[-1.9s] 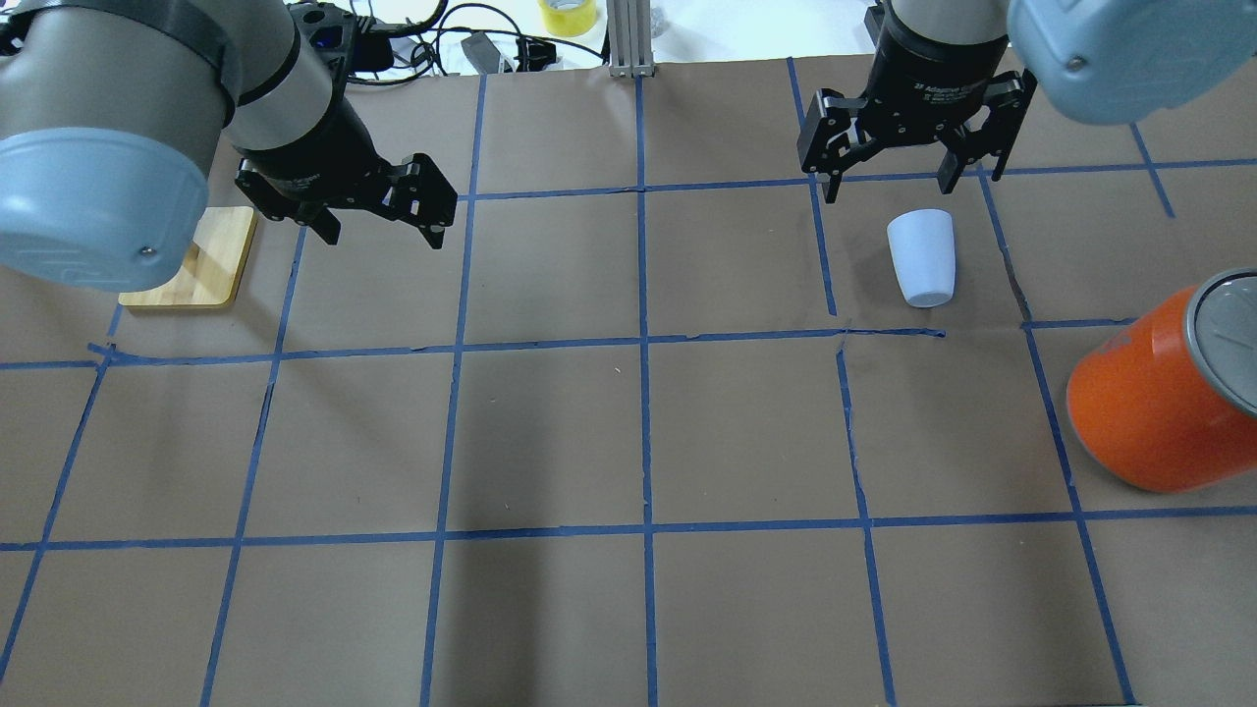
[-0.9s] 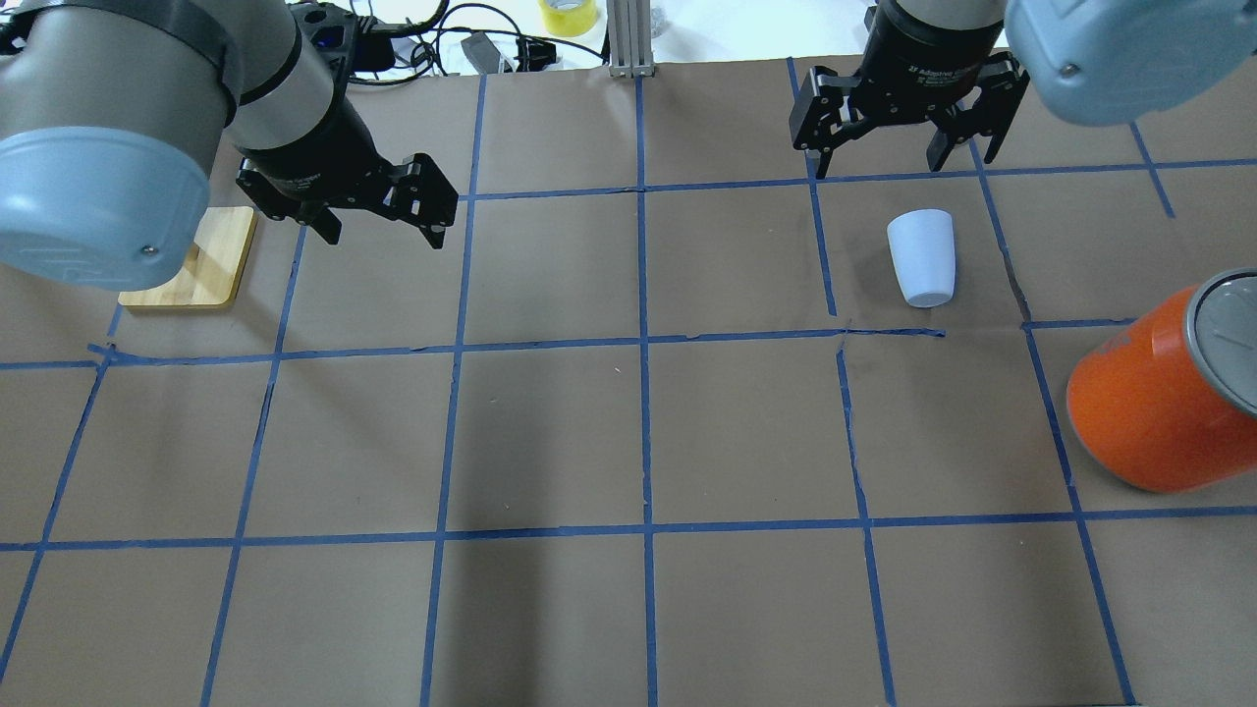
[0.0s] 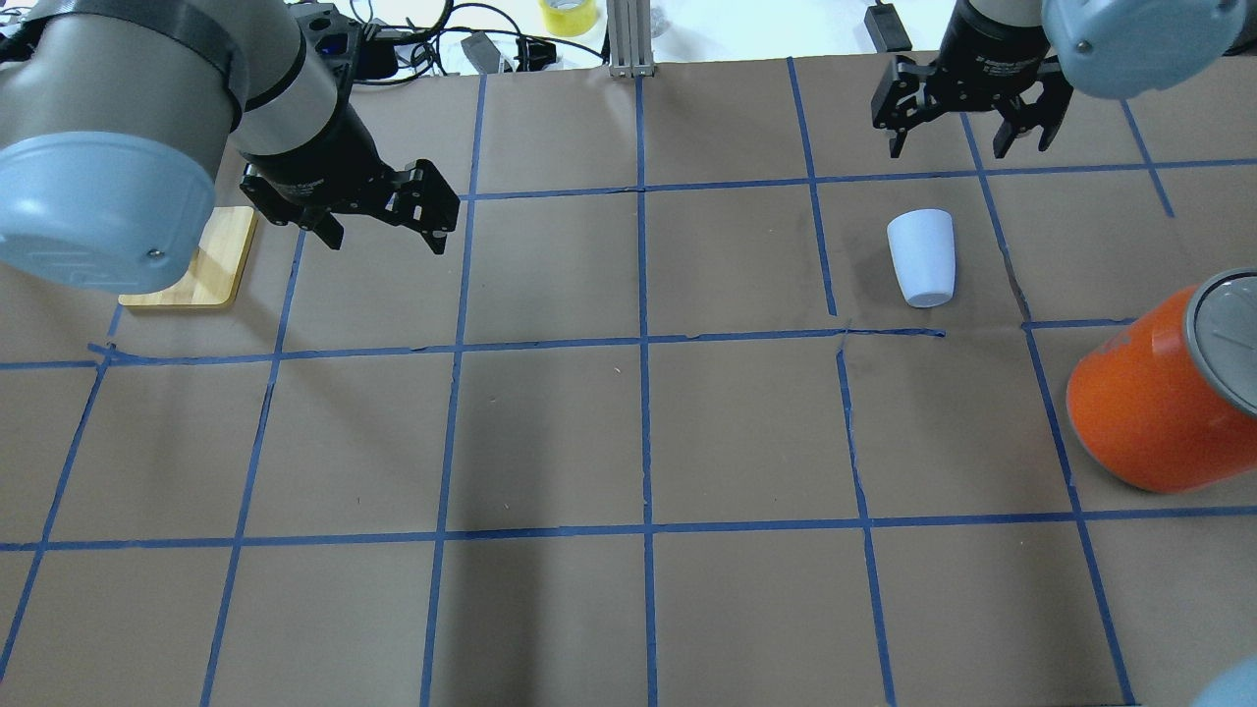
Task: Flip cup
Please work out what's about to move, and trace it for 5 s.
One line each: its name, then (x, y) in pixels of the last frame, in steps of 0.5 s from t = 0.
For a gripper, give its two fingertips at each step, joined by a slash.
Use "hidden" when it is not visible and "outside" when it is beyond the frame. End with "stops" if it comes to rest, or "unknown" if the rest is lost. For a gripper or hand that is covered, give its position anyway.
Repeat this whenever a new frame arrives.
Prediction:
white plastic cup: (923, 257) (923, 257) (923, 257) (923, 257) (923, 257) (923, 257) (923, 257) (923, 253) (923, 249) (919, 246) (860, 259)
robot's right gripper: (898, 151)/(992, 152) (931, 180)/(1010, 177) (914, 214)/(987, 212) (905, 229)/(975, 226) (900, 247)/(968, 242) (891, 242)/(958, 239) (887, 249)/(953, 246) (892, 260)/(943, 257) (909, 263)/(926, 262) (897, 246)/(914, 240) (831, 249)/(844, 238)

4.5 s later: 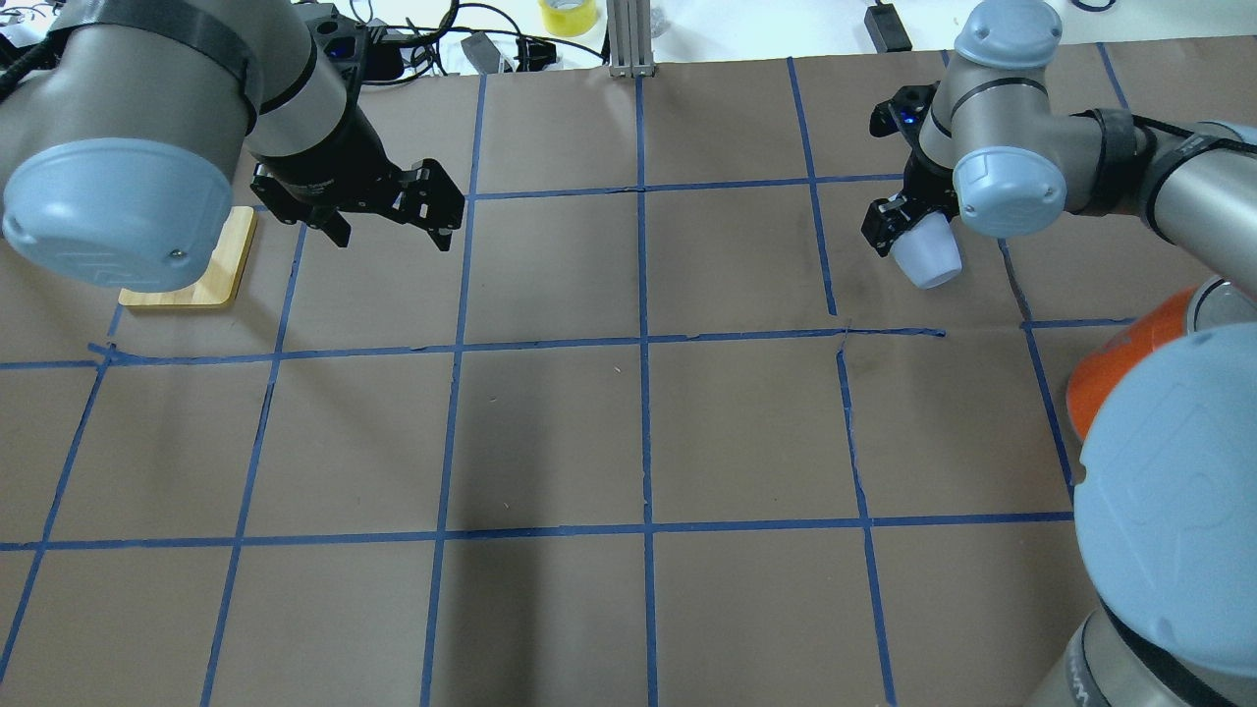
white plastic cup: (923, 245) (864, 259) (804, 272) (754, 281) (724, 281) (692, 278) (641, 278) (614, 294) (599, 307) (590, 314) (581, 316)
robot's right gripper: (899, 248)/(916, 241) (836, 248)/(850, 237) (758, 273)/(769, 259) (738, 302)/(744, 287) (715, 301)/(718, 284) (677, 300)/(675, 283) (626, 296)/(625, 279) (601, 310)/(601, 293) (587, 320)/(587, 303) (580, 326)/(580, 310) (570, 330)/(570, 312)

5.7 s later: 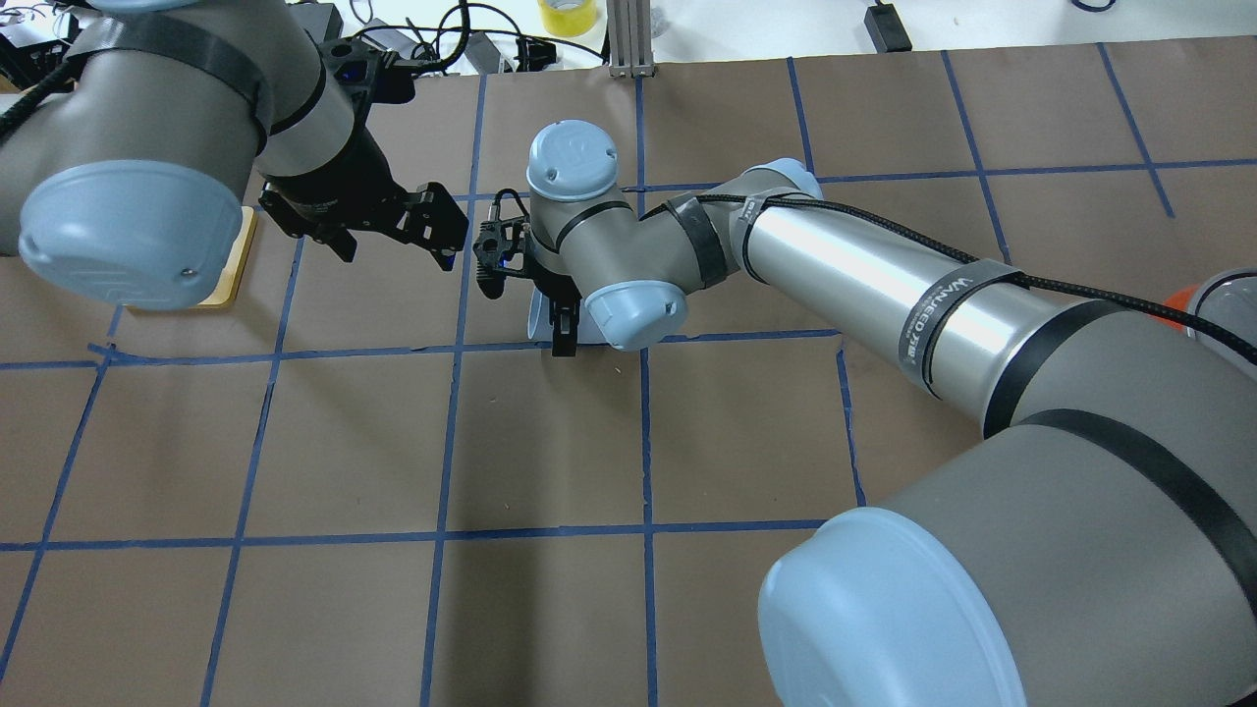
robot's left gripper: (357, 255)/(447, 261) (358, 255)/(447, 262) (358, 255)/(447, 261) (357, 255)/(447, 261) (357, 255)/(447, 261) (358, 257)/(448, 263) (360, 259)/(449, 265) (364, 259)/(452, 266) (384, 248)/(461, 258) (446, 253)/(508, 256) (471, 281)/(527, 281)
robot's right gripper: (556, 341)/(558, 305) (546, 353)/(551, 293) (553, 334)/(560, 273) (584, 296)/(598, 235) (654, 245)/(682, 184) (756, 210)/(805, 149) (858, 174)/(949, 131) (869, 127)/(982, 121) (855, 114)/(964, 113) stops

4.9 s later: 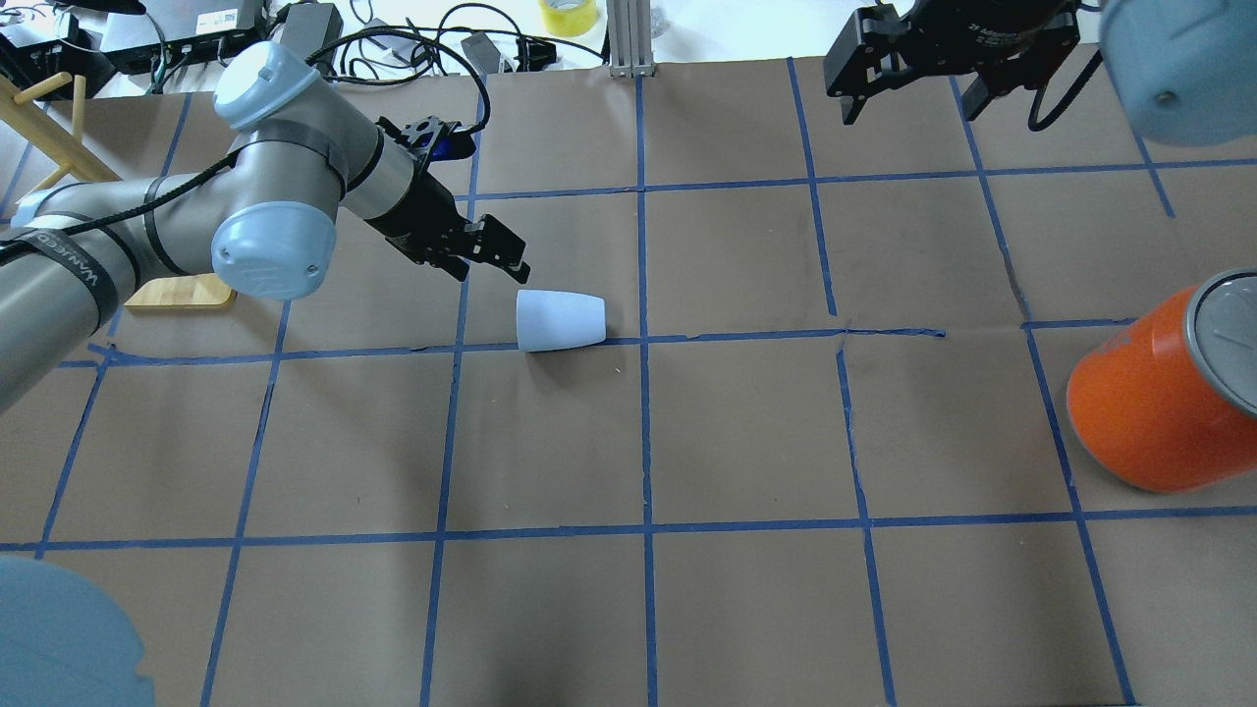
white plastic cup: (560, 320) (560, 320) (560, 320) (560, 319) (554, 303) (528, 277) (431, 217) (317, 188) (321, 199) (333, 209) (347, 218)
robot's left gripper: (467, 273)/(524, 274) (486, 301)/(539, 301) (514, 317)/(562, 309) (542, 314)/(572, 305) (561, 283)/(567, 281) (548, 264)/(551, 263) (459, 204)/(463, 203) (341, 172)/(345, 173) (343, 188)/(347, 189) (357, 202)/(361, 202) (368, 212)/(372, 212)
robot's right gripper: (851, 114)/(960, 111) (838, 122)/(945, 118) (836, 124)/(943, 120) (834, 131)/(940, 126) (833, 131)/(939, 127) (833, 132)/(939, 128) (824, 139)/(931, 133) (822, 154)/(929, 148) stops

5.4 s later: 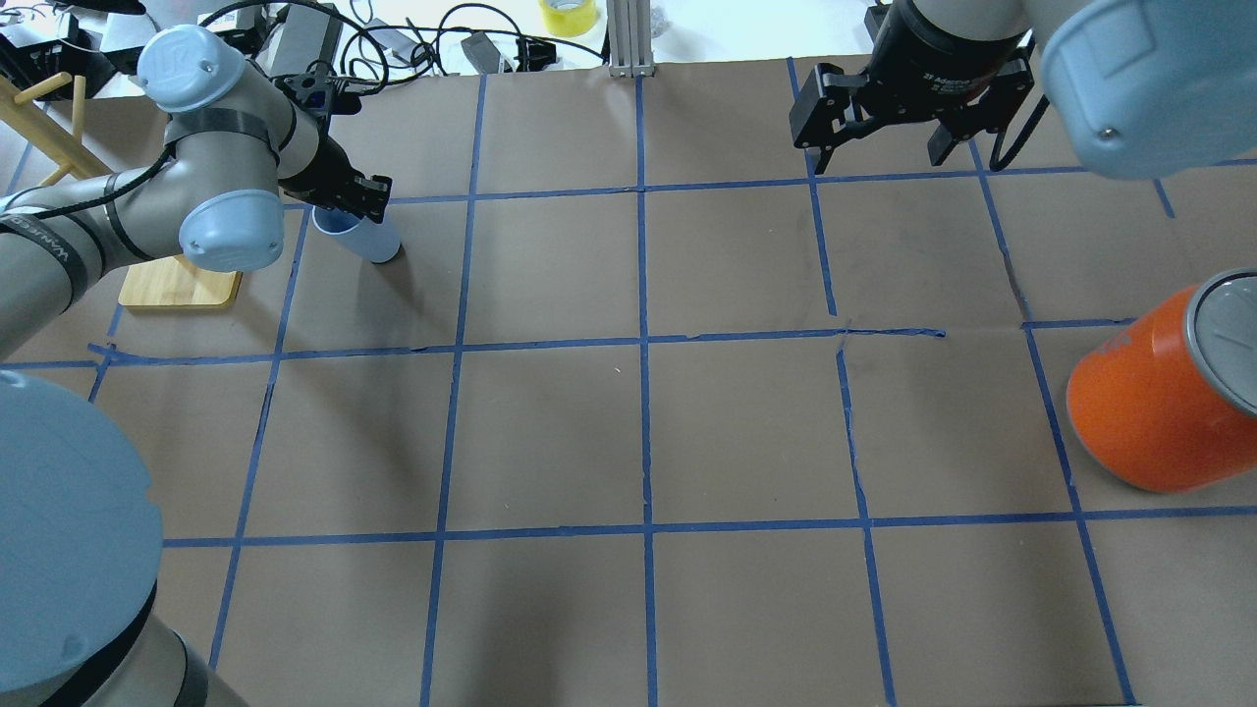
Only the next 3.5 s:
robot's left gripper: (372, 215)/(378, 215) (365, 201)/(402, 203) (315, 152)/(379, 160) (271, 175)/(352, 185) (235, 240)/(337, 245) (242, 247)/(344, 249) (247, 231)/(350, 220) (247, 230)/(350, 213)

